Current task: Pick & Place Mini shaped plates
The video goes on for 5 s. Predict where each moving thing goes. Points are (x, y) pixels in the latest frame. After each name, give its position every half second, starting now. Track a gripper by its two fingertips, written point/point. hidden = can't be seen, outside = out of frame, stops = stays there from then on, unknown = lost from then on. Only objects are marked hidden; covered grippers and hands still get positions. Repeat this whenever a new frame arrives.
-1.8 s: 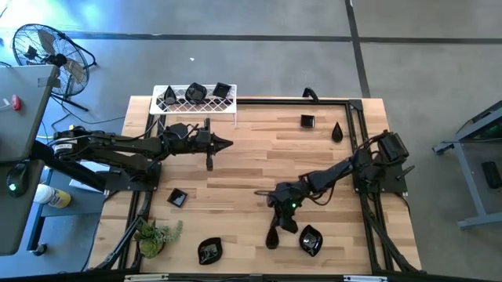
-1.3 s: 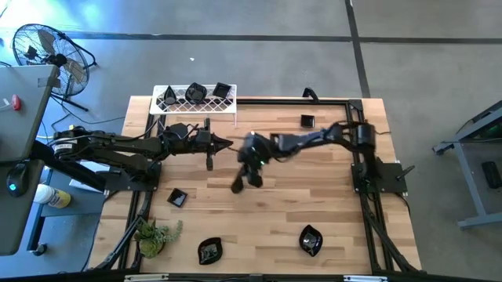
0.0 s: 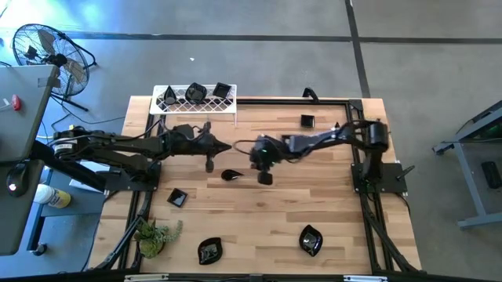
black teardrop mini plate: (231, 175) (231, 175) (231, 175) (231, 175) (233, 174) (213, 147) (177, 103) (171, 94) stops
robot's left gripper: (232, 147)/(232, 147) (230, 161)/(230, 162) (233, 164)/(232, 168) (232, 167)/(231, 172) (231, 171)/(231, 172) (232, 149)/(232, 149) (200, 99)/(200, 99) (173, 88)/(173, 88) (167, 89)/(167, 89) stops
robot's right gripper: (251, 168)/(251, 167) (269, 166)/(269, 165) (275, 169)/(275, 169) (276, 172)/(276, 172) (276, 173)/(276, 173) (276, 173)/(276, 173) (276, 176)/(276, 176) (277, 177)/(277, 177) (277, 184)/(277, 184) stops

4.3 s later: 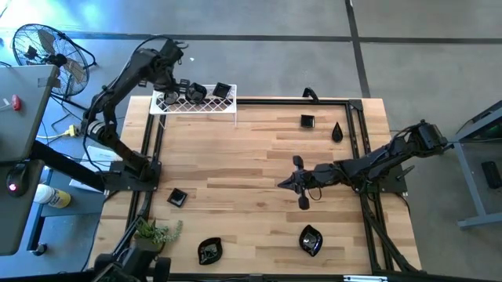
robot's left gripper: (167, 90)/(167, 90) (165, 91)/(165, 91) (165, 92)/(165, 92) (163, 91)/(166, 92) (169, 92)/(171, 93) (176, 93)/(176, 93) (176, 93)/(176, 93) (177, 94)/(177, 94) (181, 90)/(181, 90) (221, 121)/(222, 121) (227, 148)/(227, 148)
robot's right gripper: (278, 186)/(278, 186) (278, 186)/(278, 186) (278, 186)/(278, 186) (278, 186)/(278, 186) (278, 186)/(278, 186) (278, 186)/(278, 186) (278, 187)/(278, 186) (278, 187)/(278, 186) (278, 186)/(278, 186) (279, 182)/(279, 182) (293, 199)/(294, 195)

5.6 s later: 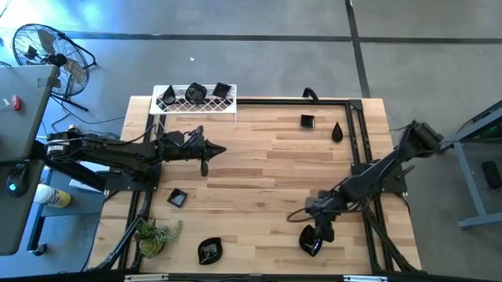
black leaf-shaped mini plate: (311, 240) (311, 240) (308, 245) (308, 246) (302, 244) (295, 242) (260, 206) (237, 168) stops
robot's left gripper: (227, 149)/(227, 149) (227, 152)/(227, 152) (227, 153)/(227, 153) (226, 154)/(226, 154) (226, 155)/(226, 155) (226, 155)/(226, 155) (226, 155)/(226, 155) (223, 158)/(223, 158) (223, 159)/(223, 159) (218, 162)/(218, 162) (223, 159)/(226, 161)
robot's right gripper: (316, 229)/(316, 222) (312, 234)/(313, 228) (308, 232)/(309, 232) (309, 233)/(310, 230) (307, 238)/(307, 233) (303, 238)/(303, 238) (265, 198)/(265, 197) (241, 160)/(241, 160) (240, 150)/(241, 148) (263, 155)/(263, 154) (272, 163)/(272, 163)

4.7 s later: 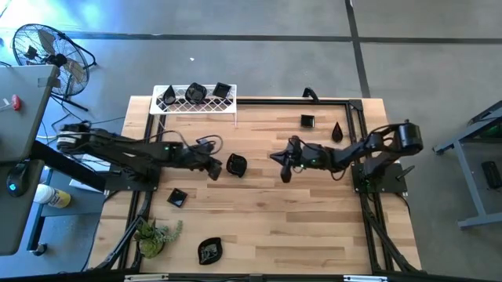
black leaf-shaped mini plate: (236, 165) (236, 165) (234, 165) (233, 165) (232, 167) (232, 169) (231, 167) (223, 149) (209, 126) (199, 111) (194, 104)
robot's left gripper: (221, 162)/(222, 163) (227, 161)/(229, 162) (228, 160)/(229, 161) (224, 156)/(226, 157) (225, 160)/(227, 161) (227, 163)/(228, 164) (226, 159)/(226, 159) (217, 140)/(217, 140) (204, 113)/(204, 113) (192, 99)/(192, 99) (186, 93)/(186, 93)
robot's right gripper: (269, 156)/(269, 156) (272, 168)/(272, 168) stops

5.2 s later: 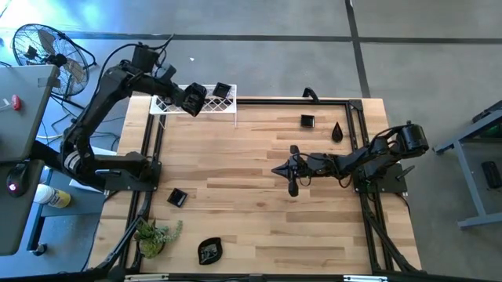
black leaf-shaped mini plate: (193, 102) (196, 101) (199, 100) (193, 92) stops
robot's left gripper: (185, 92)/(185, 92) (190, 94)/(190, 94) (191, 94)/(191, 94) (186, 80)/(186, 80) (182, 82)/(182, 82) (181, 83)/(184, 83) (193, 85)/(194, 85) (224, 116)/(224, 117) (231, 140)/(231, 141) stops
robot's right gripper: (272, 171)/(272, 171) (272, 171)/(272, 171) (272, 171)/(272, 171) (272, 171)/(272, 171) (272, 171)/(272, 171) (272, 173)/(272, 173) (273, 173)/(273, 173) (273, 170)/(273, 170) (274, 167)/(274, 167) (305, 151)/(308, 148) (321, 137)/(327, 136)

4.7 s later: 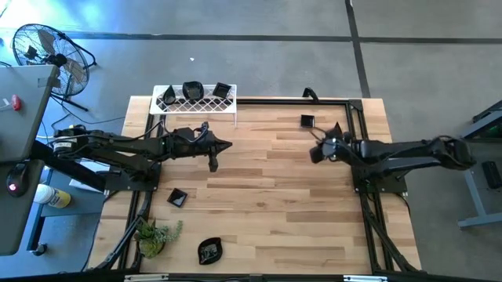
black square mini plate: (307, 121) (307, 121) (307, 121) (307, 121) (307, 121) (305, 123) (298, 127) (272, 141) (249, 148) (242, 152) (241, 155)
robot's right gripper: (316, 142)/(321, 140) (318, 133)/(324, 131) (313, 124)/(318, 123) (313, 120)/(319, 120) (311, 123)/(316, 122) (310, 124)/(312, 124) (305, 127)/(305, 127) (280, 145)/(280, 145) (247, 149)/(247, 149) (247, 153)/(249, 152) (255, 158)/(255, 157)

